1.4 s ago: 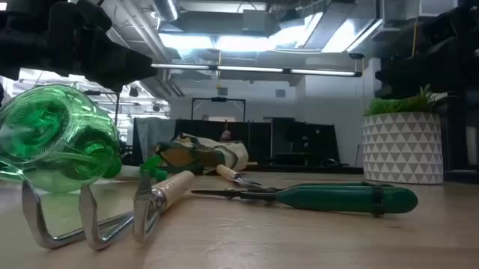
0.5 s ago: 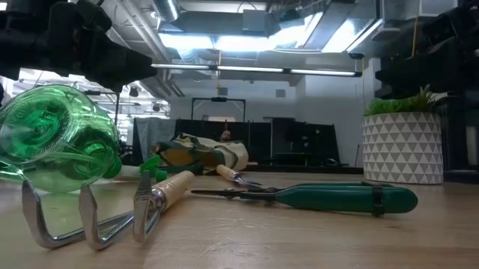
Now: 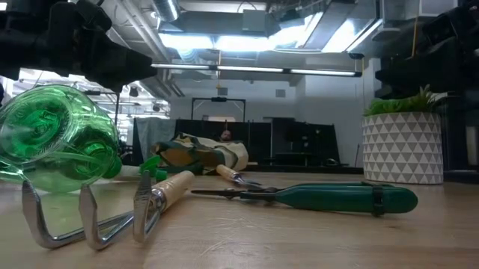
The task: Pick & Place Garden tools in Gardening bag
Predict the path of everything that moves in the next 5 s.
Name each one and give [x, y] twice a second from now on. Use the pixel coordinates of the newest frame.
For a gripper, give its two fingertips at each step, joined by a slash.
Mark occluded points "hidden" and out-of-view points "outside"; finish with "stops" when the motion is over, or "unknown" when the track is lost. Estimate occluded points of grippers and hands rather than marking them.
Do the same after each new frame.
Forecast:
beige and green canvas gardening bag: [202, 154] [202, 154] [202, 154] [202, 154] [202, 154] [202, 154] [202, 154] [202, 154] [203, 154] [215, 152] [217, 124]
robot's right gripper: [393, 36]/[381, 45] outside/[385, 15] [355, 2]/[345, 16] [264, 37]/[266, 43] [218, 95]/[222, 92] [204, 113]/[213, 105] [204, 133]/[214, 123] [225, 137]/[232, 125] [230, 130]/[230, 129] [244, 117]/[244, 117] [248, 58]/[248, 58]

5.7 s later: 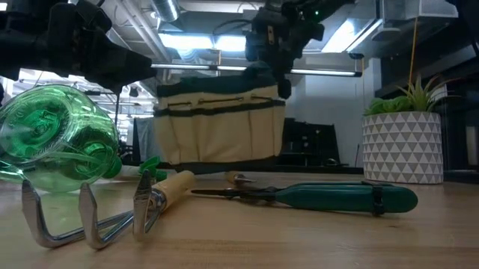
beige and green canvas gardening bag: [220, 124] [222, 118] [198, 106] [175, 129] [172, 132] stops
wooden-handled trowel: [238, 179] [243, 178] [241, 179] [254, 178] stops
robot's right gripper: [254, 66]/[254, 66] [240, 56]/[240, 56] [220, 44]/[220, 44] [211, 72]/[211, 72] [215, 78]/[216, 83] [214, 55]/[217, 69] [207, 11]/[204, 28] [198, 59]/[198, 59] [194, 70]/[194, 71] [190, 79]/[191, 81] [185, 66]/[184, 71]

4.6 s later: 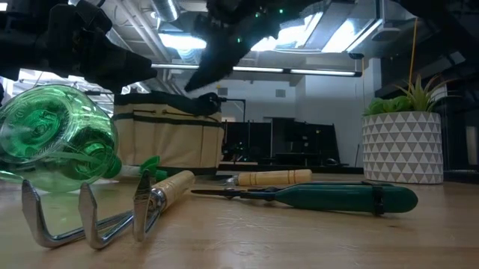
beige and green canvas gardening bag: [168, 134] [171, 135] [175, 136] [197, 137] [225, 136] [248, 134] [245, 133] stops
robot's right gripper: [186, 66]/[186, 70] [186, 74]/[185, 79] [194, 84]/[194, 88] [222, 100]/[222, 100] [257, 92]/[257, 92] [259, 81]/[259, 81] [256, 79]/[256, 79] [256, 78]/[257, 81] [245, 42]/[249, 54] [275, 5]/[275, 22] outside

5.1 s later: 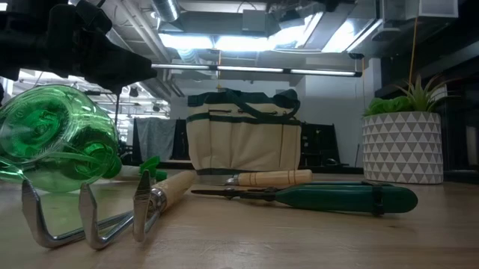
wooden-handled trowel: [256, 179] [256, 179] [256, 179] [256, 179] [256, 179] [256, 179] [256, 179] [256, 179] [252, 179] [258, 180] [291, 178]
green-handled pruning shears: [322, 197] [322, 197] [322, 197] [322, 197] [322, 197] [322, 197] [322, 197] [322, 197] [322, 197] [322, 197] [339, 199]
robot's right gripper: outside outside outside outside/[348, 33] [305, 59]/[296, 82] [279, 86]/[280, 98] [276, 134]/[280, 139] [275, 125]/[277, 127] [279, 140]/[276, 139] [284, 157]/[280, 155] [309, 154]/[306, 156]

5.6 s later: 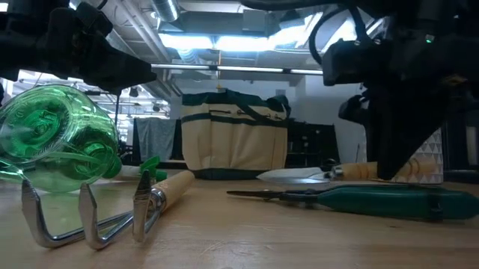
wooden-handled trowel: [350, 173] [344, 183] [332, 182] [326, 182] [321, 181] [323, 181] [326, 181] [324, 170] [317, 100] [284, 46] [263, 14]
robot's left gripper: [155, 76]/[150, 69] [155, 76]/[150, 69] [155, 76]/[150, 69] [155, 76]/[150, 69] [149, 3]/outside [159, 46]/[153, 36] [159, 51]/[153, 41] stops
robot's right gripper: [395, 133]/[387, 135] [392, 159]/[388, 160] [373, 157]/[370, 159] [362, 155]/[359, 157] [354, 152]/[352, 154] [354, 152]/[352, 154] [361, 149]/[358, 152] [354, 134]/[352, 139] [345, 57]/[343, 66] [281, 6]/[281, 16] outside

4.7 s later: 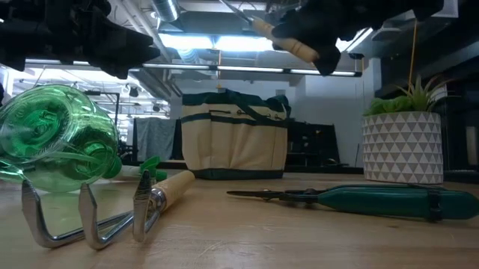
wooden-handled trowel: [270, 31] [260, 5] [254, 9] [253, 15] [254, 31] [259, 57] [266, 70] [263, 75] [256, 84] hidden hidden
robot's right gripper: [275, 2]/[275, 11] outside outside outside/[254, 4] [255, 11]/[258, 14] [269, 55]/[271, 55] [282, 61]/[283, 59] [282, 61]/[281, 58] [272, 72]/[269, 67] [255, 41]/[258, 42] [255, 5]/[258, 22]

